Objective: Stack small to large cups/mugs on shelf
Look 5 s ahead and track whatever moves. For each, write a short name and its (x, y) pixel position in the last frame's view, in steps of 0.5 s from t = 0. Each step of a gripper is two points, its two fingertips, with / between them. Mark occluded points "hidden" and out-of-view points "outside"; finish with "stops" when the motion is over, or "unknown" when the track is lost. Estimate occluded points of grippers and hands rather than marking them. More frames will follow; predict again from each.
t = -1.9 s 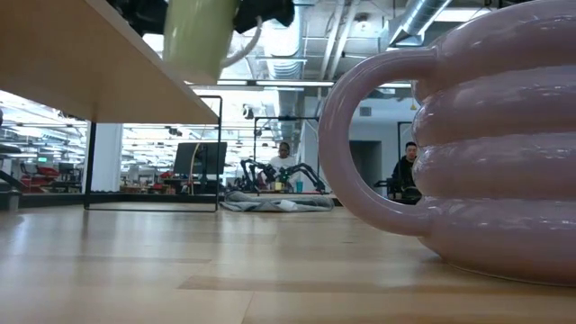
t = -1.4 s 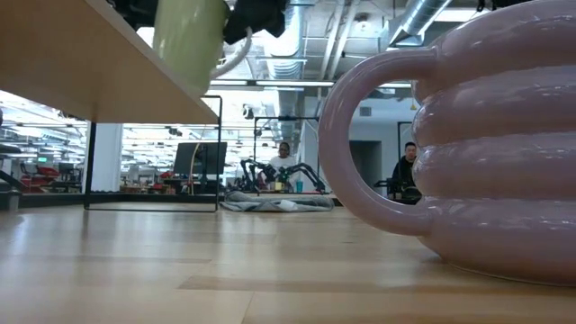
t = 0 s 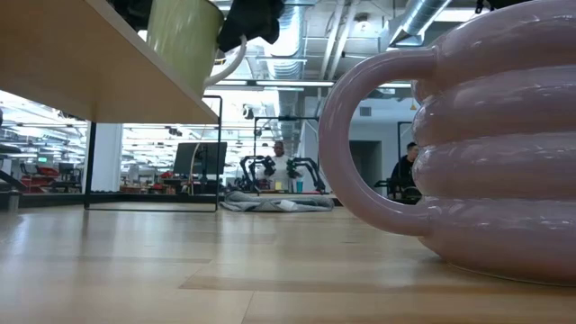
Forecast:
light green mug with white handle: (187, 48) (184, 48) (178, 43) (175, 46) (172, 49) (170, 51) (171, 51) (168, 51) (164, 49) stops
left gripper: (165, 40)/(193, 42) (162, 40)/(190, 42) (156, 36)/(184, 39) (153, 39)/(180, 43) (150, 42)/(177, 47) (148, 44)/(176, 49) (147, 43)/(176, 49) (140, 42)/(179, 48) (132, 40)/(180, 48) stops

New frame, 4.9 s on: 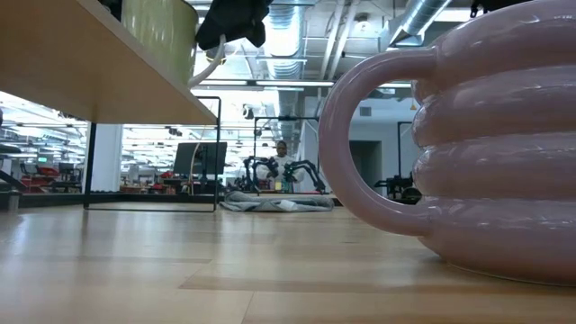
light green mug with white handle: (162, 48) (159, 46) (155, 44) (151, 42) (144, 40) (138, 38) (135, 38) stops
left gripper: (130, 39)/(179, 47) (126, 35)/(174, 43) (122, 32)/(169, 40) (118, 29)/(164, 37) (109, 24)/(155, 32) (103, 19)/(148, 27) (100, 16)/(145, 24) (98, 14)/(144, 22) outside outside outside

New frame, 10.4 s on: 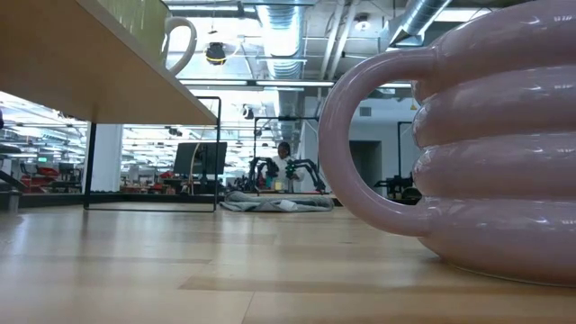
right gripper: outside outside outside outside outside outside (553, 72)/(515, 59) (547, 92)/(510, 80) (537, 108)/(511, 100) (530, 112)/(513, 106) (521, 107)/(507, 101)

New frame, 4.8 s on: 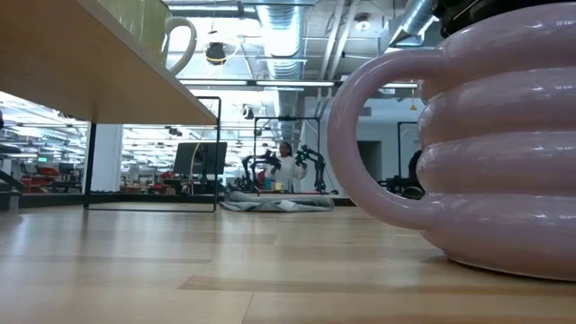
pink ribbed mug: (509, 142) (488, 126) (486, 127) (428, 139) (383, 100) (360, 60) (371, 70) (378, 76) (379, 79) (380, 92) (387, 103)
right gripper: (527, 112)/(513, 105) (511, 101)/(497, 94) (509, 102)/(495, 95) (457, 121)/(445, 115) (404, 85)/(396, 79) (371, 47)/(368, 41) (366, 56)/(371, 53) (357, 60)/(368, 58) (344, 60)/(357, 60) (337, 69)/(351, 71) (340, 79)/(355, 82)

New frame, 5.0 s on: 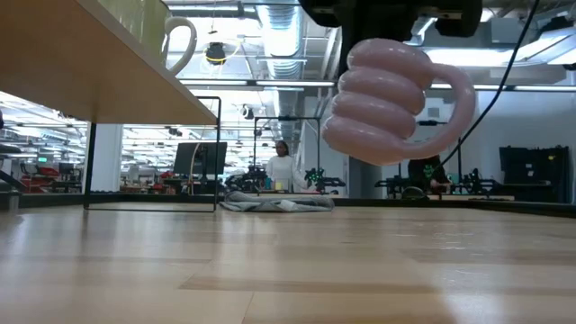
pink ribbed mug: (387, 103) (435, 149) (442, 167) (409, 162) (409, 163) (395, 167) (384, 170) stops
right gripper: (340, 79)/(355, 82) (376, 128)/(392, 128) (382, 143)/(397, 145) (356, 137)/(372, 139) (356, 138)/(372, 140) (343, 131)/(367, 134) (333, 127)/(359, 130) (324, 106)/(346, 109) (320, 53)/(336, 57) (359, 33)/(375, 45) (397, 13)/(415, 32)

